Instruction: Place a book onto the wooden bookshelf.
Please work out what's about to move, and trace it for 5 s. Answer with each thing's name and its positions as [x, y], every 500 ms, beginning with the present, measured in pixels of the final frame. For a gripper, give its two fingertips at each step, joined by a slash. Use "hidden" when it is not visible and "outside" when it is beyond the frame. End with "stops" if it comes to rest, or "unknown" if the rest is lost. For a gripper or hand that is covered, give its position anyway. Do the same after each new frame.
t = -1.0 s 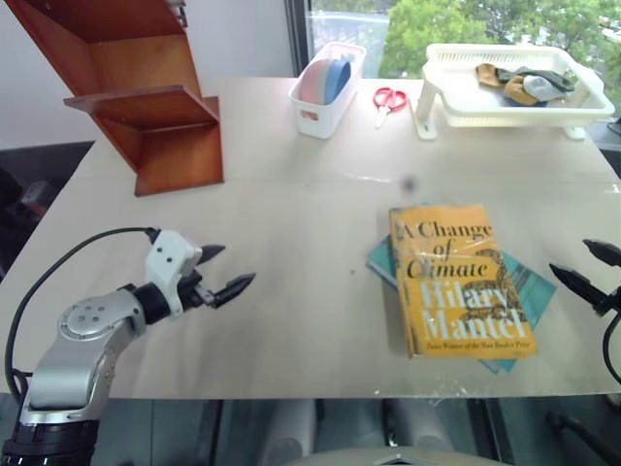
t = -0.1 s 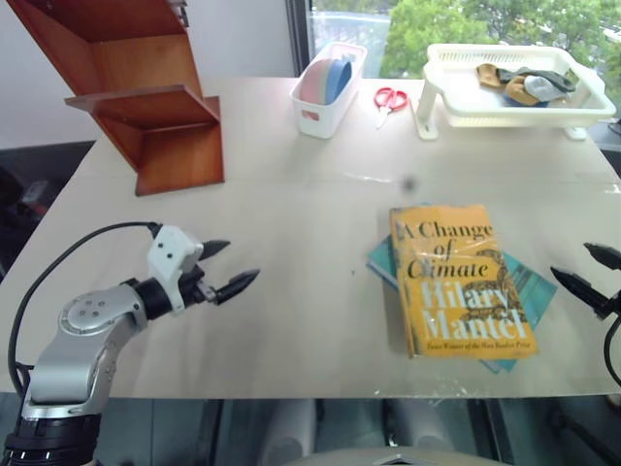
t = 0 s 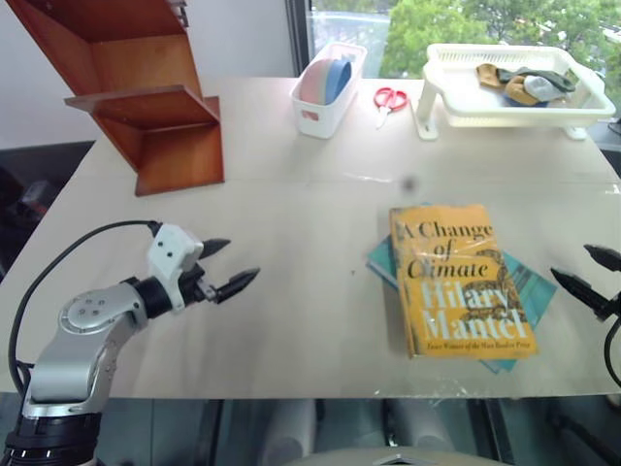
yellow book: [456, 282] [456, 282] [456, 282] [431, 282] [373, 280] [371, 279] [372, 275] [372, 272] [352, 235] [277, 148] [201, 60]
teal book: [462, 281] [462, 281] [462, 281] [439, 281] [390, 280] stops
left gripper: [230, 241]/[260, 269] [244, 214]/[270, 252] [247, 225]/[250, 280] [248, 219]/[253, 274] [254, 226]/[262, 275] [285, 262]/[294, 288] [299, 278]/[307, 292] [313, 293]/[319, 295] [305, 269]/[311, 266] [247, 168]/[254, 172] [190, 67]/[198, 79]
right gripper: [584, 246]/[550, 268] [588, 251]/[554, 271] [574, 269]/[548, 286] [513, 276]/[489, 298] [461, 264]/[442, 293] [512, 251]/[500, 288] [518, 251]/[512, 296] [524, 251]/[524, 305] [530, 233]/[538, 292] [533, 187]/[547, 245] [536, 141]/[557, 198]

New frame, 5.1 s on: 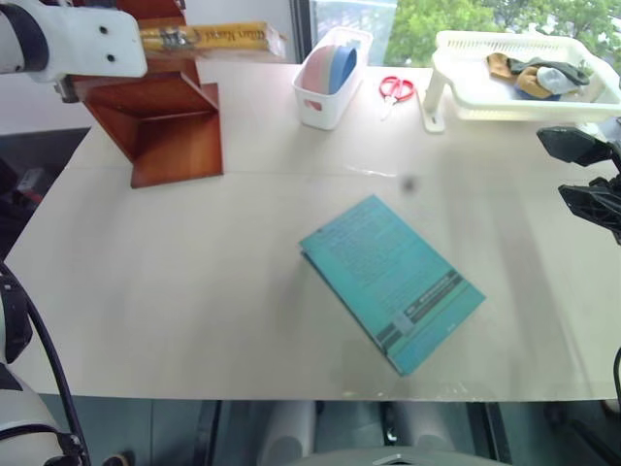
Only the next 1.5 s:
yellow book: [186, 43] [160, 47] [147, 58] [134, 65]
left gripper: [179, 47]/[186, 60] [161, 65]/[180, 90] [159, 97]/[191, 135] [186, 139]/[222, 183]
right gripper: [537, 132]/[559, 188] [529, 142]/[552, 196] [523, 159]/[543, 208] [520, 183]/[531, 225]

